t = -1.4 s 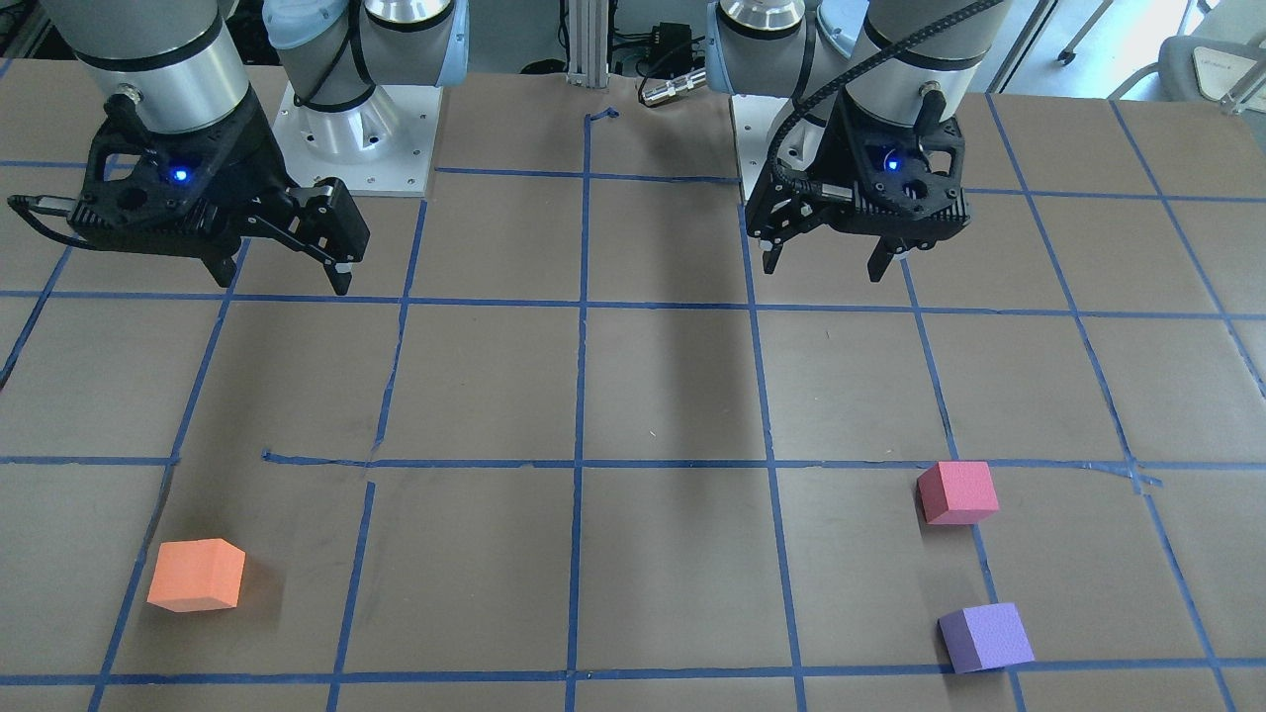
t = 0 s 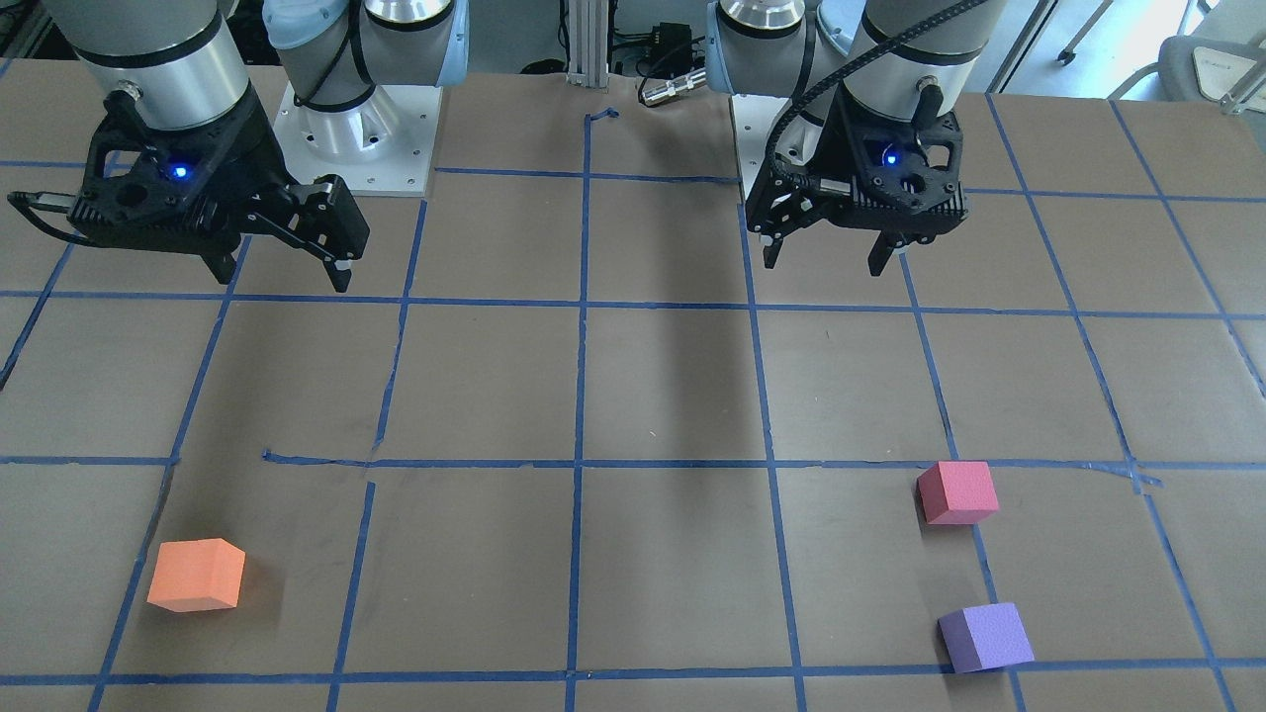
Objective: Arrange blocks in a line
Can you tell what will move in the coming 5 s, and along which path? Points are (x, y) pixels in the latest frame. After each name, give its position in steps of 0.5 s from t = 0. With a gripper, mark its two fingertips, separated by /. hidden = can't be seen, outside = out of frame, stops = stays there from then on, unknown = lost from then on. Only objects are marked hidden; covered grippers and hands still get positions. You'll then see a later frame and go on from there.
orange block: (198, 574) (198, 574) (198, 574) (198, 574) (198, 574) (198, 574) (198, 574) (249, 581) (327, 592) (456, 587) (604, 576)
robot's left gripper: (866, 271)/(771, 265) (863, 274)/(768, 267) (862, 275)/(768, 269) (862, 276)/(767, 270) (859, 279)/(765, 272) (858, 280)/(764, 273) (859, 281)/(765, 275) (861, 280)/(766, 273) (864, 278)/(770, 272) (871, 270)/(775, 265) (899, 270)/(804, 268)
robot's right gripper: (342, 285)/(234, 277) (340, 288)/(233, 280) (291, 357)/(180, 349) (228, 470)/(123, 474) (219, 555)/(125, 566) (230, 575)/(142, 588) (231, 579)/(158, 590) (227, 584)/(171, 593) (337, 596)/(279, 609) (512, 585)/(457, 590) (655, 573)/(603, 573)

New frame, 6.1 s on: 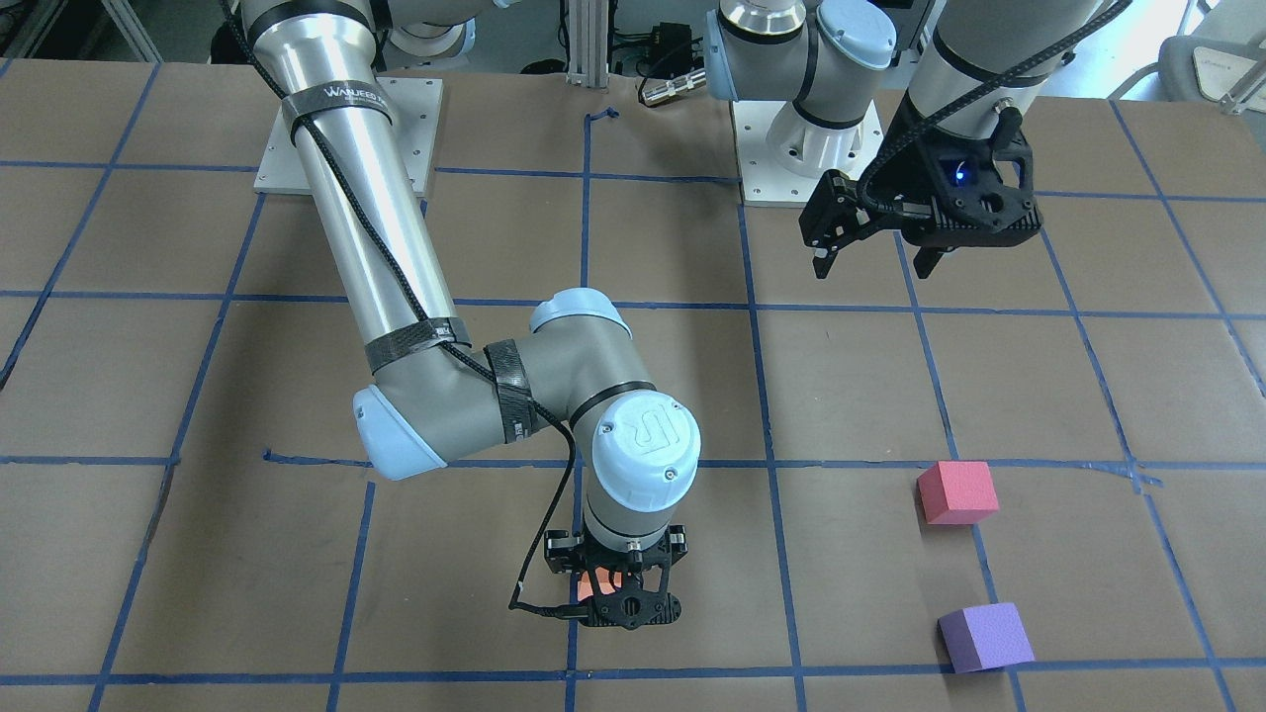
orange block: (609, 566) (609, 566) (609, 566) (609, 566) (609, 566) (609, 566) (609, 566) (609, 566) (609, 566) (616, 564) (664, 558)
robot's left gripper: (913, 274)/(821, 275) (914, 286)/(821, 286) (930, 290)/(835, 289) (896, 303)/(804, 300) (813, 376)/(723, 376) (741, 475)/(658, 482) (679, 536)/(601, 547) (652, 550)/(575, 561) (648, 559)/(575, 569) (635, 570)/(588, 574) (693, 559)/(644, 564)
robot's right gripper: (636, 569)/(586, 571) (640, 566)/(582, 569) (644, 567)/(573, 569) (613, 509)/(521, 508) (496, 332)/(388, 336) (408, 242)/(300, 243) (343, 253)/(234, 249) stops

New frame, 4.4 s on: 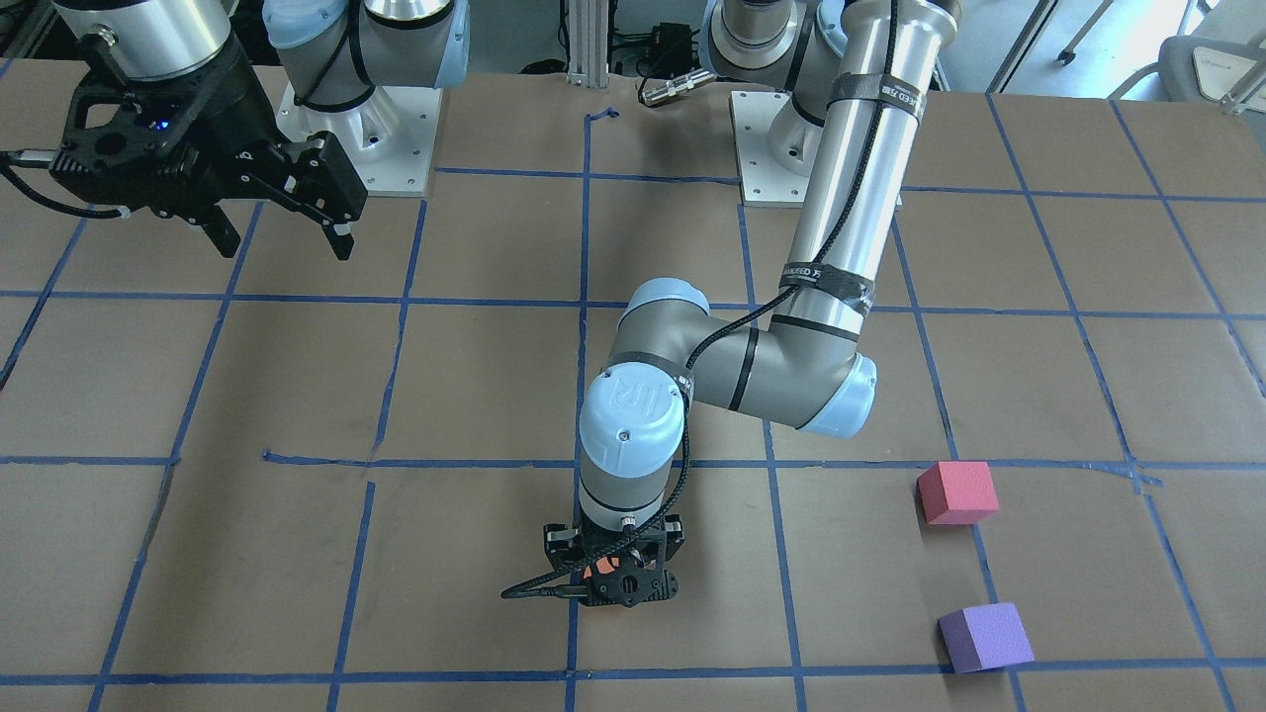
orange block: (609, 566) (650, 558) (779, 560) (917, 564) (947, 561) (974, 558) (993, 556) (985, 559) (979, 564) (977, 571) (975, 577)
robot's left gripper: (635, 569)/(584, 574) (671, 560)/(623, 564) (822, 562)/(773, 567) (933, 563)/(884, 567) (983, 561)/(933, 561) (1012, 560)/(964, 561) (1013, 557)/(965, 559) (1005, 565)/(958, 565) (1002, 571)/(955, 569) (994, 579)/(948, 576) (998, 584)/(952, 581)

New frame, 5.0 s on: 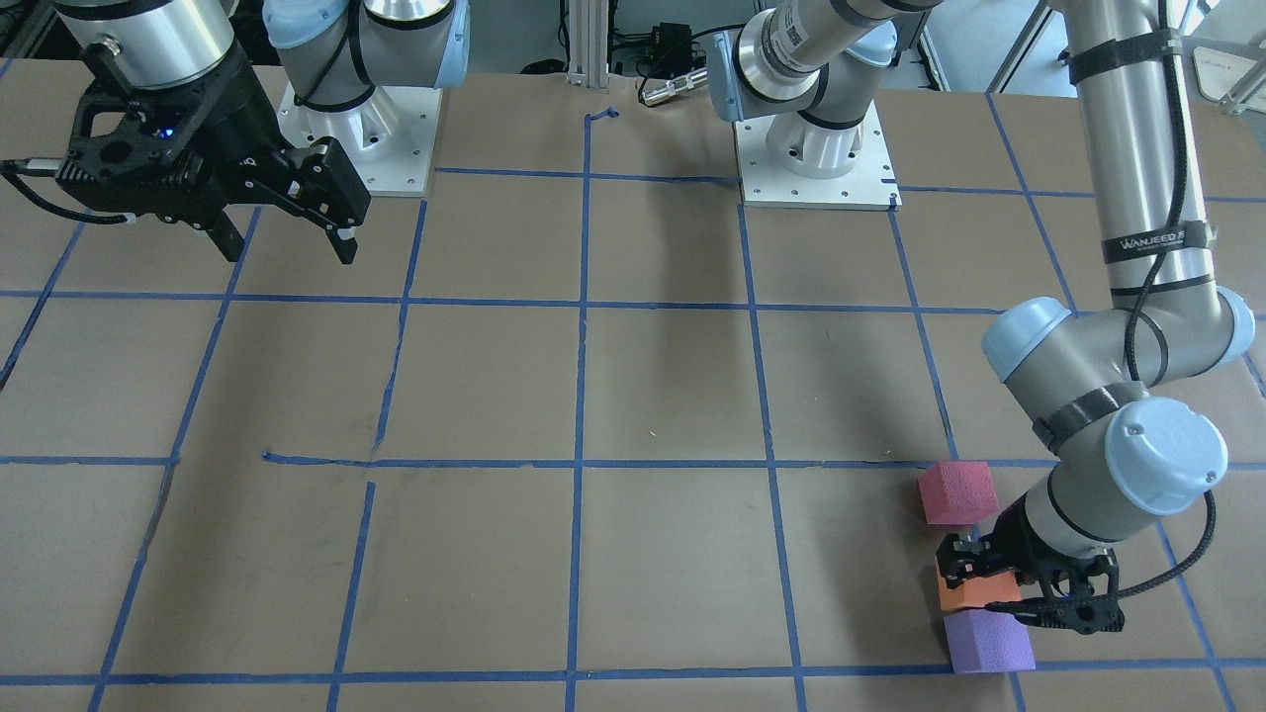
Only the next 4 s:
robot's left gripper: (997, 583)/(951, 581) (1008, 580)/(962, 579) (1002, 575)/(958, 576) (991, 566)/(948, 567) (991, 565)/(947, 566) (988, 562)/(945, 563) (997, 556)/(938, 558) (989, 513)/(914, 512) (922, 406)/(833, 397)

